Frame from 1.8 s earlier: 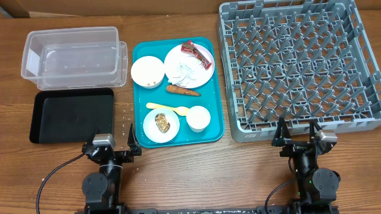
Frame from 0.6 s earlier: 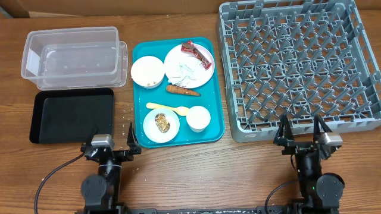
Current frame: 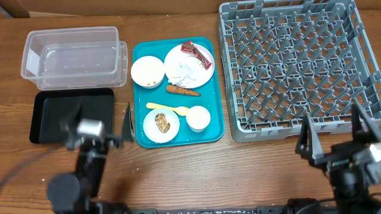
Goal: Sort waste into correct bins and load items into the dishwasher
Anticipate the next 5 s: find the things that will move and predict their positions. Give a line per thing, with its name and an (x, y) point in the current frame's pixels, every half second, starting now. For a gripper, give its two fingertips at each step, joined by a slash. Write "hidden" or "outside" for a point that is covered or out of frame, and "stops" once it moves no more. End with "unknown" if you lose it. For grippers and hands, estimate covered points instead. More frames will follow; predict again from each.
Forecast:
crumpled white napkin: (184, 73) (184, 73) (184, 73) (184, 73) (183, 72) (185, 56) hidden hidden hidden (107, 61) (107, 61)
white paper tissue: (180, 68) hidden hidden hidden hidden (177, 58) (174, 58) (173, 58) (173, 58) (173, 58) hidden
robot's left gripper: (86, 91)/(128, 99) (130, 10)/(165, 23) (184, 46)/(205, 57) (181, 68)/(201, 78) (188, 69)/(188, 69) (185, 52)/(185, 52) (133, 30)/(133, 30) (80, 45)/(109, 38) (117, 35)/(144, 34) (171, 42)/(194, 52) (173, 54)/(193, 63)
robot's right gripper: (306, 110)/(354, 100) (297, 67)/(340, 62) (287, 76)/(325, 72) (284, 78)/(321, 76) (283, 81)/(319, 79) (283, 83)/(319, 81) (283, 83)/(319, 81) (283, 82)/(319, 80) (283, 82)/(319, 80) (281, 82)/(317, 81) (277, 84)/(311, 84)

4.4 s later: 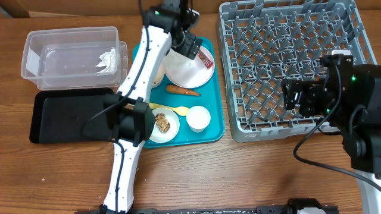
white paper tissue: (173, 58) hidden hidden hidden (96, 58) (98, 58) (102, 58) stops
red wrapper: (199, 53) (199, 53) (199, 53) (199, 53) (199, 53) (199, 53) (199, 53) (199, 54) (186, 53) (168, 48) hidden
robot's left gripper: (171, 41)/(194, 51) (173, 51)/(194, 60) (177, 61)/(188, 65) (181, 59)/(181, 59) (109, 25)/(109, 25) (93, 37)/(119, 27) (178, 34)/(205, 32) (193, 57)/(211, 51) (197, 57)/(197, 57) (117, 25)/(118, 25) (85, 58)/(108, 43)
robot's right gripper: (282, 82)/(318, 81) (277, 85)/(311, 84) (277, 84)/(310, 83) (277, 84)/(310, 83) (277, 84)/(310, 83) (276, 84)/(310, 83) (276, 84)/(310, 83) (275, 88)/(309, 88) (275, 88)/(309, 87) (275, 85)/(309, 84) (275, 85)/(307, 84)

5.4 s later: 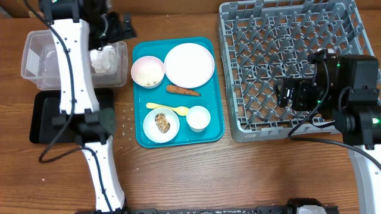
pale pink bowl: (148, 72) (148, 72) (148, 72) (148, 72) (145, 66) (133, 58) (105, 81) (90, 110) (83, 109) (69, 97) (68, 94)
white rice: (149, 75) (149, 75) (149, 75) (149, 75) (146, 70) (133, 62) (104, 84) hidden hidden (74, 124) (76, 124)
robot's left gripper: (111, 43)/(139, 34) (134, 58)/(165, 59) (152, 70)/(164, 74) (158, 81)/(163, 83) (161, 80)/(161, 80) (152, 56)/(152, 56) (116, 86)/(116, 86) (111, 108)/(112, 108) (80, 101)/(80, 101) (64, 88)/(64, 88) (62, 87)/(62, 87)

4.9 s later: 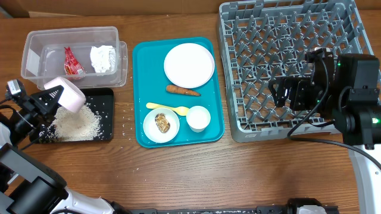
pale pink bowl: (66, 95) (76, 90) (145, 48) (147, 64) (148, 77) (148, 77) hidden hidden hidden (148, 77) (148, 77)
white cup: (198, 118) (198, 118) (198, 118) (198, 118) (198, 118) (198, 118) (198, 118) (200, 112) (203, 102) (206, 85) (211, 62)
robot's left gripper: (62, 87)/(62, 87) (79, 80)/(79, 80) (161, 50)/(161, 50) (162, 80)/(162, 80) (150, 68)/(166, 74) (132, 45)/(159, 49) (164, 86)/(185, 91) (184, 106)/(197, 111) (191, 113)/(191, 113) (189, 71)/(189, 71) (207, 63)/(207, 63)
robot's right gripper: (270, 85)/(301, 83) (270, 83)/(301, 81) (269, 87)/(301, 86) (269, 87)/(301, 86) (269, 87)/(301, 86) (269, 89)/(300, 88) (269, 87)/(301, 86) (269, 88)/(301, 86) (269, 88)/(301, 86) (256, 74)/(281, 68) (226, 71)/(235, 59)

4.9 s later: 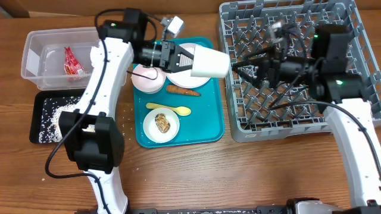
white cup: (210, 62) (216, 63) (217, 63) (224, 59) (249, 72) (263, 94) (256, 115) (250, 119) stops
white bowl: (161, 125) (161, 125) (161, 125) (161, 125) (161, 125) (161, 125) (161, 125) (161, 125) (161, 124) (161, 123) (149, 115)
brown food scrap: (162, 123) (162, 123) (162, 123) (162, 123) (162, 123) (162, 123) (162, 123) (162, 123) (162, 122) (162, 122) (150, 115)
robot's left gripper: (203, 62)/(203, 62) (209, 63)/(209, 63) (212, 64)/(212, 64) (214, 65)/(213, 63) (202, 70)/(207, 69) (163, 73)/(176, 74) (157, 72)/(170, 74) (152, 69)/(168, 70) (166, 101)/(184, 106) (175, 120)/(185, 123) (177, 126)/(177, 126)
robot's right gripper: (231, 68)/(241, 58) (220, 72)/(227, 59) (222, 70)/(226, 61) (229, 65)/(234, 56) (273, 62)/(284, 63) (262, 94)/(281, 97) (254, 108)/(273, 110) (247, 92)/(274, 95) (265, 74)/(297, 81) stops

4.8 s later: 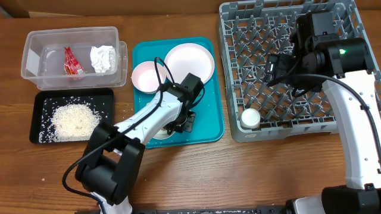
white bowl: (161, 122) (131, 105) (110, 101) (95, 106) (85, 100) (107, 93) (156, 107) (168, 121) stops
brown food scrap: (162, 121) (131, 106) hidden hidden hidden (84, 126) stops
robot's left gripper: (177, 128)/(177, 128) (169, 107)/(169, 107) (104, 93)/(104, 93) (80, 104)/(80, 104) (77, 99)/(77, 99) (122, 79)/(122, 79) (175, 118)/(175, 118) (176, 117)/(186, 121) (128, 68)/(144, 64) (125, 71)/(140, 67) (123, 71)/(138, 67)
robot's right gripper: (266, 75)/(298, 80) (266, 75)/(298, 80) (266, 74)/(298, 80) (266, 74)/(298, 80) (266, 74)/(298, 80) (262, 70)/(294, 77) (261, 71)/(292, 77) (259, 69)/(291, 75) (206, 79)/(232, 78) (177, 117)/(193, 113) (184, 118)/(189, 117)

